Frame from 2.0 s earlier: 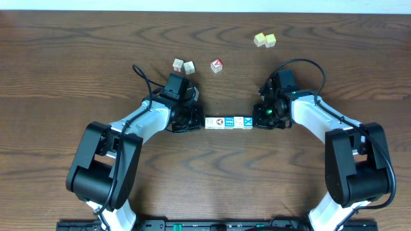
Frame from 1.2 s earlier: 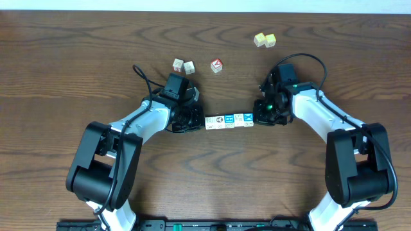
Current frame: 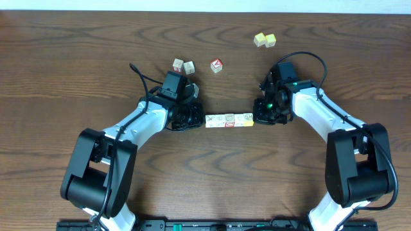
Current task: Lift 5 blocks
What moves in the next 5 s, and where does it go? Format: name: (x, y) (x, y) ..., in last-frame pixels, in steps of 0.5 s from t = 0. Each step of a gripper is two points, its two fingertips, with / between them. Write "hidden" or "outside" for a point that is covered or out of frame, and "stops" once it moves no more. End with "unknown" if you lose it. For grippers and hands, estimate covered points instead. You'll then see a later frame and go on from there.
white block with red picture: (210, 121) (210, 120) (209, 118) (209, 117) (210, 114) stops
white block with ball picture: (220, 121) (220, 119) (220, 117) (219, 116) (220, 113) stops
block with red U: (229, 120) (229, 119) (229, 117) (229, 114) (230, 113) stops
white block with faint marking: (239, 120) (239, 118) (239, 116) (239, 113) (240, 112) stops
block with yellow and blue faces: (249, 119) (249, 118) (249, 116) (249, 112) (250, 112) (251, 111) stops
robot's left gripper: (204, 121)/(205, 121) (204, 121)/(205, 121) (204, 118)/(205, 118) (204, 118)/(204, 117) (204, 118)/(205, 117) (205, 111)/(206, 110) stops
robot's right gripper: (253, 120)/(253, 120) (253, 116)/(253, 116) (253, 116)/(253, 116) (254, 112)/(254, 112) (254, 112)/(254, 112) (255, 111)/(255, 111) stops

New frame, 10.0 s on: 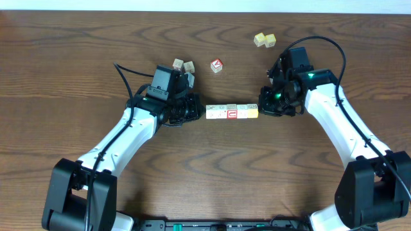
white block with red picture: (211, 112) (211, 112) (211, 112) (211, 112) (211, 112) (210, 112) (209, 113) (210, 116) (212, 121) (214, 123) (215, 125)
white block with ball picture: (222, 112) (222, 112) (222, 112) (222, 112) (222, 112) (220, 111) (219, 113) (220, 115) (222, 121) (224, 123) (225, 125)
block with red U: (232, 112) (232, 112) (232, 112) (232, 111) (232, 111) (231, 110) (229, 112) (230, 114) (232, 121) (233, 123) (234, 125)
white block with faint marking: (242, 111) (242, 111) (242, 111) (242, 111) (242, 111) (241, 109) (240, 112) (240, 114) (241, 121) (243, 124) (244, 124)
block with yellow and blue faces: (253, 111) (253, 111) (253, 111) (253, 111) (252, 110) (251, 108) (250, 111) (250, 114) (251, 121) (253, 124) (254, 124)
robot's left gripper: (205, 110)/(206, 110) (205, 110)/(206, 110) (205, 110)/(206, 110) (205, 110)/(206, 110) (205, 110)/(206, 110) (204, 111)/(205, 111) (203, 112)/(204, 112) (204, 114)/(205, 113) (207, 119)/(208, 119) (208, 119)/(209, 119) (210, 124)/(211, 124)
robot's right gripper: (258, 109)/(258, 109) (258, 110)/(258, 110) (258, 110)/(258, 110) (258, 109)/(258, 109) (257, 109)/(257, 109) (256, 106)/(256, 106) (254, 110)/(254, 110) (255, 111)/(255, 111) (256, 121)/(256, 121) (257, 123)/(257, 123) (259, 122)/(259, 122)

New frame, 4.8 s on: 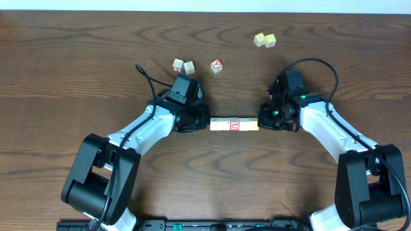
robot's left gripper: (210, 122)/(210, 122) (209, 126)/(210, 126) (208, 126)/(209, 126) (209, 127)/(210, 126) (208, 130)/(209, 130) (206, 129)/(207, 129) (203, 128)/(204, 128) (191, 126)/(192, 126) (134, 118)/(153, 110) (113, 134)/(138, 123) (113, 134)/(138, 123)
robot's right gripper: (258, 122)/(258, 122) (259, 122)/(259, 122) (258, 126)/(258, 126) (257, 131)/(257, 131) (257, 130)/(257, 130) (256, 129)/(256, 129) (260, 134)/(260, 134) (270, 128)/(270, 128) (280, 123)/(288, 124) (267, 152)/(302, 155) (268, 160)/(302, 164)

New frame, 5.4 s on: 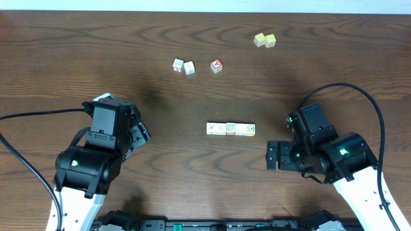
robot's left gripper: (113, 134)/(138, 123) (112, 133)/(138, 122) (112, 134)/(138, 122) (112, 134)/(138, 122) (112, 134)/(138, 122) (112, 134)/(138, 122) (112, 134)/(138, 122) (112, 135)/(137, 124) (106, 140)/(133, 132) (100, 147)/(128, 144) (97, 138)/(125, 135)
robot's right gripper: (267, 158)/(301, 161) (283, 136)/(316, 135) (301, 138)/(338, 136) (297, 130)/(333, 127) (290, 131)/(323, 126) stops

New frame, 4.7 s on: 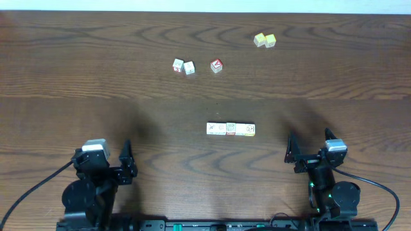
robot's left gripper: (99, 142)/(127, 140) (97, 132)/(125, 130) (105, 128)/(131, 128) (107, 128)/(133, 127) (102, 134)/(127, 130) stops

